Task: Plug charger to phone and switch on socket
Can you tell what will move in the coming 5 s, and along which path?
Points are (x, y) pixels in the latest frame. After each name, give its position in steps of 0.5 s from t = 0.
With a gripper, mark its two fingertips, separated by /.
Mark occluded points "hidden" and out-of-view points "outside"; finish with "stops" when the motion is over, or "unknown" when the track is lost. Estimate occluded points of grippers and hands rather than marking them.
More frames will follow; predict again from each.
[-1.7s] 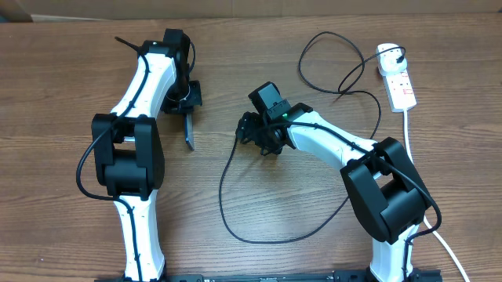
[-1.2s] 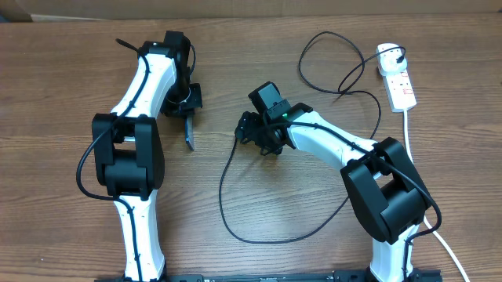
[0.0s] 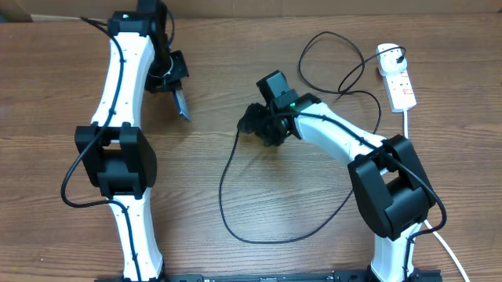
Galaxy smartphone with blue screen: (179, 94) (179, 95) (179, 96) (180, 96) (180, 96) (180, 96) (182, 95) (189, 90) (213, 76) (229, 59) (229, 57)
black charger cable plug: (239, 125) (239, 126) (239, 127) (238, 128) (239, 128) (240, 127) (240, 127) (239, 128) (235, 134) (233, 133) (246, 111)
robot's left gripper: (178, 89)/(178, 89) (179, 93)/(179, 92) (179, 93)/(179, 93) (179, 93)/(179, 93) (179, 92)/(179, 92) (179, 92)/(179, 92) (179, 92)/(179, 92) (195, 88)/(195, 88) (222, 73)/(222, 73) (235, 52)/(235, 52) (235, 51)/(235, 50)
robot's right gripper: (241, 126)/(259, 135) (237, 119)/(251, 127) (236, 124)/(247, 131) (234, 129)/(242, 133) (244, 126)/(248, 128) (239, 130)/(242, 132) (242, 130)/(242, 130) (237, 135)/(237, 135) (238, 143)/(238, 143) (234, 148)/(234, 148) (249, 122)/(249, 122)

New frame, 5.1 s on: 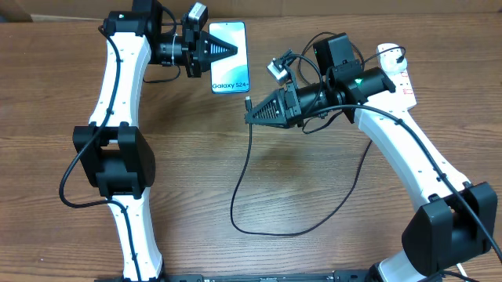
Galaxy smartphone with blue screen: (229, 57) (231, 52) (235, 48) (230, 42) (224, 38) stops
black charger cable plug: (249, 106) (246, 99) (241, 95) (247, 101) (256, 111) (264, 125) (256, 133) (257, 132) (256, 131) (249, 129) (245, 123)
robot's left gripper: (235, 51)/(235, 50) (238, 45)/(238, 45) (241, 41)/(241, 41) (240, 35)/(240, 35) (225, 30)/(225, 30) stops
robot's right gripper: (248, 119)/(248, 119) (245, 113)/(245, 113) (240, 109)/(240, 109) (242, 110)/(242, 110) (254, 120)/(254, 120) (260, 132)/(260, 132) (255, 135)/(260, 137) (256, 134)/(260, 136) (259, 134)/(260, 134) (253, 136)/(253, 136) (241, 123)/(241, 123)

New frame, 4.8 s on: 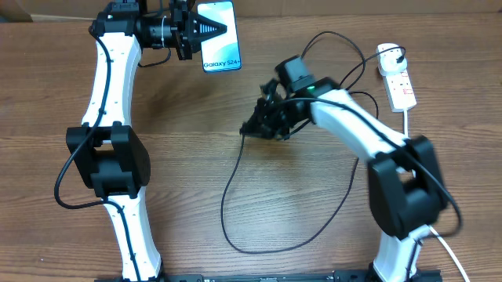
Galaxy smartphone with blue screen: (219, 37) (224, 38) (229, 40) stops
black charger cable plug: (245, 128) (246, 116) (248, 103) (248, 92) (243, 89) (240, 86) (239, 84) (237, 83) stops
robot's left gripper: (226, 30)/(225, 30) (238, 35)/(238, 35) (240, 36)/(240, 35) (240, 35)/(240, 35) (240, 35)/(240, 35) (240, 36)/(240, 35) (240, 36)/(240, 36) (240, 36)/(240, 36) (235, 34)/(235, 34) stops
robot's right gripper: (244, 133)/(244, 133) (239, 125)/(239, 125) (251, 112)/(251, 112) (246, 103)/(246, 103) (243, 97)/(243, 97) (241, 94)/(241, 94) (236, 92)/(236, 92) stops

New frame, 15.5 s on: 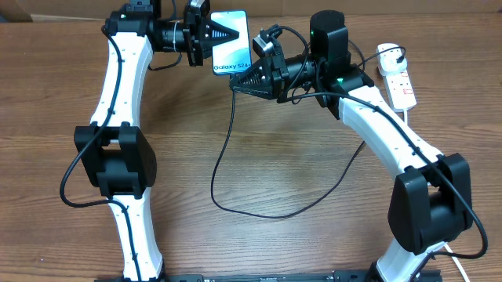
Galaxy smartphone with blue screen: (231, 43) (231, 43) (231, 43) (237, 45) (235, 47) (228, 49) (237, 64) (246, 78) (251, 95) (253, 103) (253, 104)
black charger cable plug: (233, 79) (233, 79) (234, 79) (238, 82) (238, 85) (234, 88) (240, 100) (247, 113) (250, 127) (252, 134) (252, 135)
robot's left gripper: (238, 37)/(238, 37) (238, 37)/(238, 37) (239, 38)/(239, 38) (248, 40)/(248, 40) (232, 37)/(232, 37) (234, 44)/(234, 44) (252, 64)/(252, 64) (251, 75)/(251, 75) (256, 93)/(256, 93) (258, 100)/(258, 100) (253, 102)/(259, 99)
robot's right gripper: (233, 85)/(233, 85) (233, 85)/(233, 85) (234, 84)/(234, 86) (237, 73)/(239, 81) (246, 75)/(251, 92) (278, 84)/(286, 102) (285, 91)/(295, 108) (292, 96)/(305, 112) stops

